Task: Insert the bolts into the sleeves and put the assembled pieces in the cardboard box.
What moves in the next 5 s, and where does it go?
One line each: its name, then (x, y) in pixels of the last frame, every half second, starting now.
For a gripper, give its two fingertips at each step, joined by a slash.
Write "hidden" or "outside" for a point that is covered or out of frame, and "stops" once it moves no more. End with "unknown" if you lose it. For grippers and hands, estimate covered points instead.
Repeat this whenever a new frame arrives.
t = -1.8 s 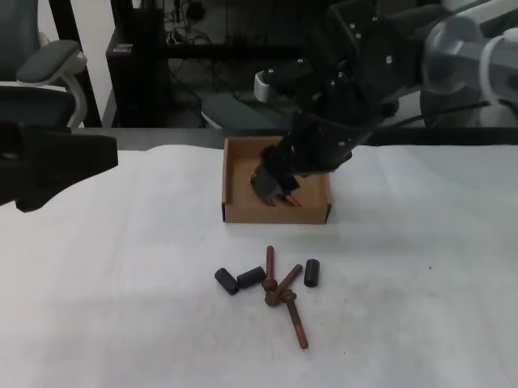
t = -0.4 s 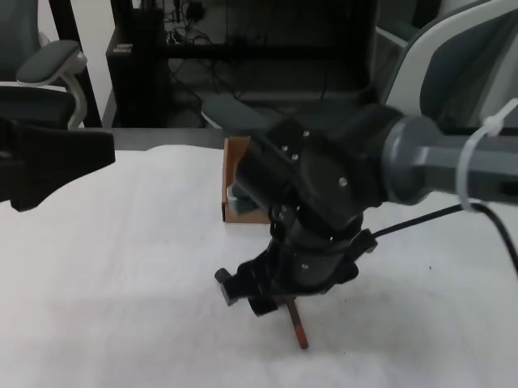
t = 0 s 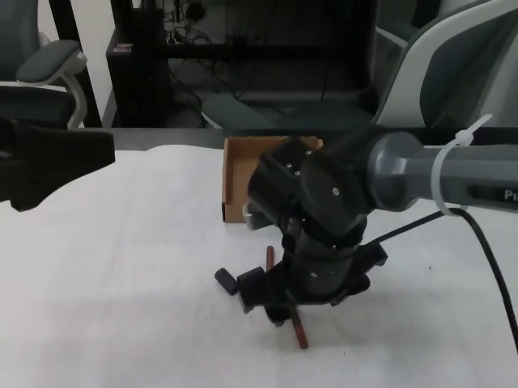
copper-colored flange bolt: (296, 318) (296, 318) (296, 318) (296, 318) (294, 319) (292, 312) (292, 305) (294, 306) (301, 291) (317, 274) (322, 271)
robot's left gripper: (58, 130)/(100, 144) (58, 130)/(100, 144) (58, 130)/(100, 144) (58, 130)/(100, 144) (58, 130)/(100, 144) (58, 130)/(100, 144) (58, 126)/(101, 149) (64, 186)/(100, 236) (137, 233)/(149, 305) (158, 257)/(174, 320) (175, 209)/(206, 259)
robot's right gripper: (278, 321)/(330, 299) (285, 315)/(318, 303) (279, 324)/(315, 312) (277, 331)/(312, 318) (279, 329)/(303, 318) (286, 324)/(294, 321) (286, 291)/(294, 288) (282, 319)/(291, 314) (292, 297)/(301, 292) (314, 277)/(323, 273) (317, 275)/(325, 271)

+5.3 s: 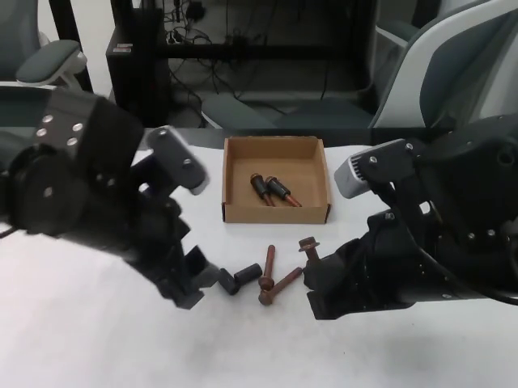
copper-colored flange bolt: (319, 272) (313, 276) (311, 279) (311, 279) (311, 279) (309, 278) stops
robot's left gripper: (185, 234)/(214, 278) (230, 237)/(219, 296) (217, 273)/(190, 320) (226, 245)/(201, 292) (235, 237)/(215, 275) (233, 267)/(212, 305) (238, 267)/(217, 304) (239, 271)/(219, 307) (244, 261)/(224, 296) (233, 278)/(223, 295) (223, 278)/(217, 294)
robot's right gripper: (315, 277)/(323, 273) (309, 283)/(316, 278) (306, 287)/(313, 280) (306, 288)/(312, 281) (306, 288)/(312, 281) (303, 285)/(310, 278) stops

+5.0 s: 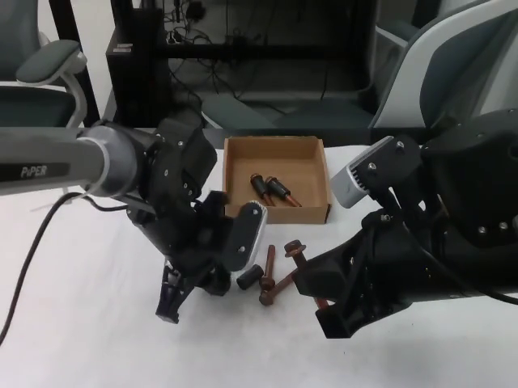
copper-colored flange bolt: (308, 274) (309, 275) (308, 254) (274, 208) (250, 164) (263, 132) (252, 112) (251, 100) (252, 99) (254, 97) (247, 99)
black cylindrical sleeve: (219, 281) (186, 268) (161, 272) (191, 261) (220, 245) (245, 207) (238, 170) (222, 162) (238, 166) (239, 156) (237, 151)
robot's left gripper: (223, 278)/(217, 294) (189, 268)/(188, 286) (154, 264)/(163, 285) (184, 229)/(199, 244) (212, 242)/(225, 256) (239, 204)/(252, 215) (245, 172)/(259, 183) (211, 157)/(225, 165) (230, 163)/(243, 172) (231, 146)/(245, 155) (230, 145)/(244, 153)
robot's right gripper: (303, 283)/(310, 276) (304, 284)/(311, 278) (301, 255)/(309, 250) (263, 174)/(271, 173) (239, 166)/(246, 167) (266, 123)/(273, 125) (242, 106)/(249, 108) (246, 97)/(254, 98) (246, 97)/(254, 98) (247, 93)/(255, 95) (236, 99)/(243, 101)

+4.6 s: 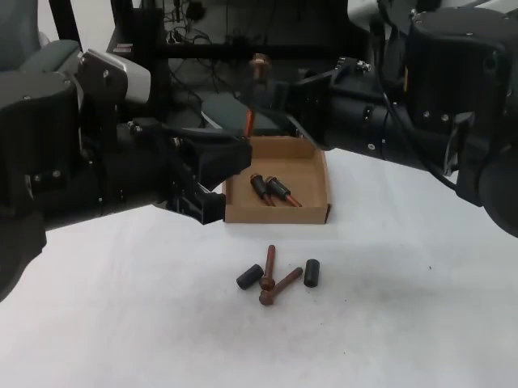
copper-colored flange bolt: (254, 96) (245, 100) (239, 109) (233, 126) (230, 137) (219, 143) (202, 149) (185, 155) (231, 140) (257, 144) (260, 165)
black cylindrical sleeve: (240, 154) (237, 150) (234, 145) (232, 143) (230, 144) (220, 145) (204, 147) (188, 150) (233, 135) (260, 141) (262, 163)
robot's left gripper: (231, 146)/(245, 155) (230, 142)/(244, 151) (224, 138)/(239, 146) (223, 136)/(238, 144) (220, 134)/(235, 142) (193, 128)/(209, 136) (168, 142)/(182, 151) (188, 138)/(201, 146) (261, 130)/(273, 138) (266, 131)/(278, 138) (272, 146)/(283, 153)
robot's right gripper: (247, 93)/(255, 95) (236, 99)/(244, 100) (230, 103)/(238, 105) (228, 119)/(237, 120) (185, 122)/(241, 124) (222, 102)/(277, 106) (247, 133)/(304, 130) (269, 222)/(324, 200) (300, 239)/(357, 216) (380, 219)/(442, 196) (378, 228)/(439, 208)

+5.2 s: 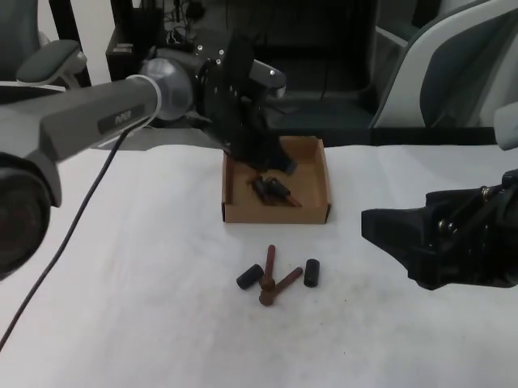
copper-colored flange bolt: (262, 171) (251, 188) (235, 192) stops
black cylindrical sleeve: (265, 168) (254, 185) (235, 192) stops
robot's left gripper: (272, 154)/(282, 161) (259, 165)/(275, 175) (239, 156)/(269, 176) (212, 136)/(249, 151) (182, 187)/(217, 198) (130, 219)/(171, 233) (118, 190)/(162, 205) (87, 153)/(134, 172) (64, 131)/(113, 158) (64, 112)/(115, 138) (64, 112)/(114, 138)
robot's right gripper: (377, 222)/(438, 202) (375, 215)/(436, 195) (375, 215)/(436, 195) (379, 211)/(440, 191) (384, 207)/(445, 186) (370, 279)/(427, 256) (319, 301)/(380, 294) (260, 269)/(322, 273) (292, 248)/(349, 259) (297, 267)/(354, 277) (285, 265)/(340, 273)

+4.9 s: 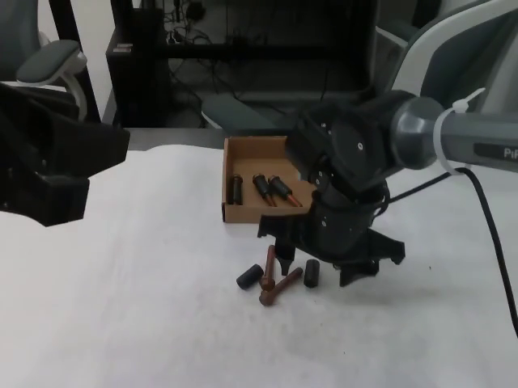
black cylindrical sleeve: (312, 272) (312, 272) (312, 272) (312, 272) (312, 272) (311, 272) (311, 273) (312, 270) (324, 256) (351, 260) (379, 256)
robot's left gripper: (64, 112)/(114, 138) (64, 105)/(115, 132) (61, 104)/(112, 131) (44, 96)/(99, 124) (39, 94)/(94, 123) (39, 94)/(94, 123) (37, 93)/(92, 123) (29, 90)/(85, 120) (27, 118)/(80, 155) (27, 123)/(76, 166) (32, 128)/(80, 171)
robot's right gripper: (288, 272)/(344, 281) (291, 265)/(333, 268) (295, 278)/(337, 281) (296, 284)/(337, 285) (289, 276)/(330, 277) (296, 276)/(326, 277) (294, 276)/(323, 277) (300, 278)/(317, 278) (309, 254)/(328, 252) (334, 257)/(356, 254) (363, 280)/(386, 275)

